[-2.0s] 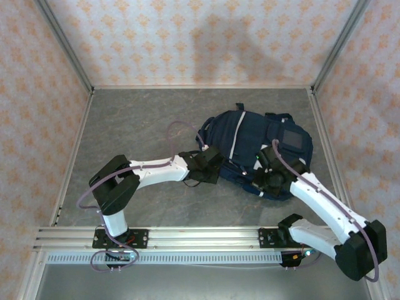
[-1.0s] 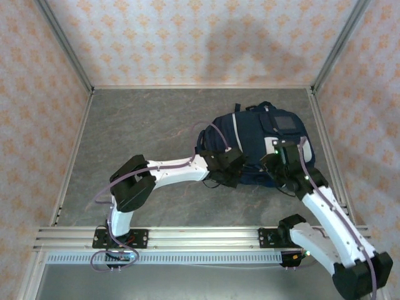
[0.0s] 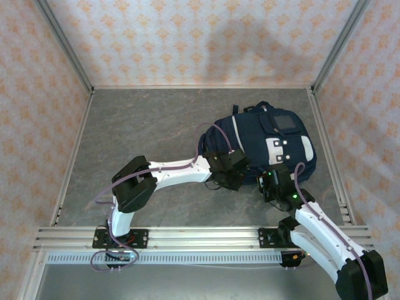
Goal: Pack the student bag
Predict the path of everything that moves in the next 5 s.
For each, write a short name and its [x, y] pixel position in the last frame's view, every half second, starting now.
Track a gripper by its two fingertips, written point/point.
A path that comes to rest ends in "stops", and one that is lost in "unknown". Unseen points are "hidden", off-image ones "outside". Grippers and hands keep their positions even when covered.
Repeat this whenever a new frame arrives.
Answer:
navy blue backpack: [259, 144] [259, 144] [261, 144] [258, 137] [259, 138] [259, 138] [260, 139] [261, 141] [260, 145] [256, 149] [234, 146]
robot's left gripper: [235, 184]/[235, 184] [221, 179]/[221, 179] [215, 175]/[215, 175] [236, 181]/[236, 181] [240, 185]/[240, 185] [241, 185]/[241, 185] [228, 178]/[228, 178] [214, 172]/[214, 172] [223, 185]/[223, 185] [229, 196]/[229, 196] [229, 195]/[229, 195]
robot's right gripper: [260, 180]/[260, 180] [261, 180]/[261, 181] [263, 176]/[263, 176] [264, 160]/[271, 168] [262, 170]/[265, 182] [257, 173]/[257, 173] [259, 175]/[259, 175] [261, 176]/[261, 176] [271, 174]/[278, 185] [298, 174]/[302, 180] [262, 135]/[267, 140]

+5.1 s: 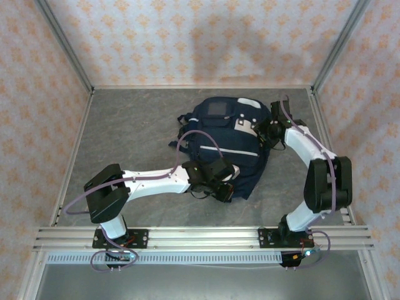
robot's left gripper: [229, 194]/[229, 194] [227, 191]/[227, 191] [228, 191]/[228, 191] [218, 188]/[218, 188] [214, 188]/[214, 188] [235, 187]/[235, 187] [236, 188]/[236, 188] [225, 186]/[225, 186] [218, 183]/[218, 183] [222, 184]/[222, 184] [222, 184]/[222, 184]
robot's right gripper: [257, 131]/[262, 137] [250, 164]/[257, 173] [246, 175]/[249, 181] [251, 176]/[251, 176] [259, 172]/[259, 172] [266, 161]/[273, 168] [251, 177]/[254, 185] [255, 179]/[255, 179] [261, 171]/[266, 180] [249, 174]/[251, 184] [248, 179]/[248, 180]

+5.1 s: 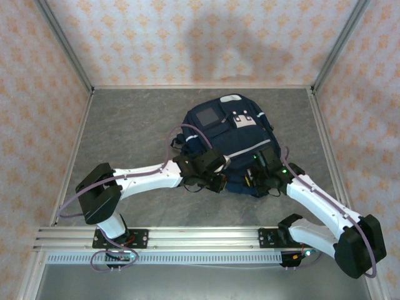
navy blue backpack: [231, 143] [233, 144] [233, 144] [233, 144] [232, 144] [231, 145] [218, 154] [209, 160] [204, 163] stops
robot's left gripper: [222, 185]/[222, 185] [220, 182]/[220, 182] [219, 182]/[219, 182] [219, 183]/[219, 183] [214, 180]/[214, 180] [203, 174]/[203, 174] [183, 172]/[183, 172] [157, 173]/[157, 173] [128, 158]/[152, 152] [100, 164]/[124, 159] [107, 152]/[128, 145]
robot's right gripper: [249, 179]/[249, 179] [261, 179]/[261, 179] [257, 171]/[261, 182] [247, 176]/[248, 179] [249, 178]/[249, 178] [248, 177]/[249, 180] [242, 158]/[257, 170] [245, 150]/[266, 159] [247, 142]/[271, 145] [262, 133]/[286, 135] [277, 146]/[298, 153]

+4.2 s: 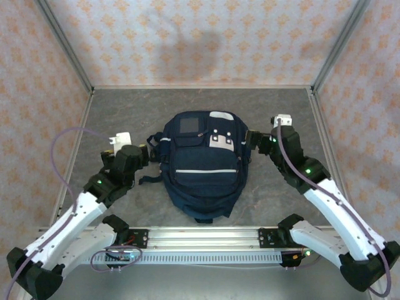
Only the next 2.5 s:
robot's left gripper: [113, 150]/[140, 147] [102, 160]/[125, 154] [118, 144]/[139, 141] [121, 141]/[143, 139] stops
robot's right gripper: [253, 132]/[278, 134] [271, 144]/[294, 147] [275, 146]/[295, 153] [270, 134]/[290, 139] stops

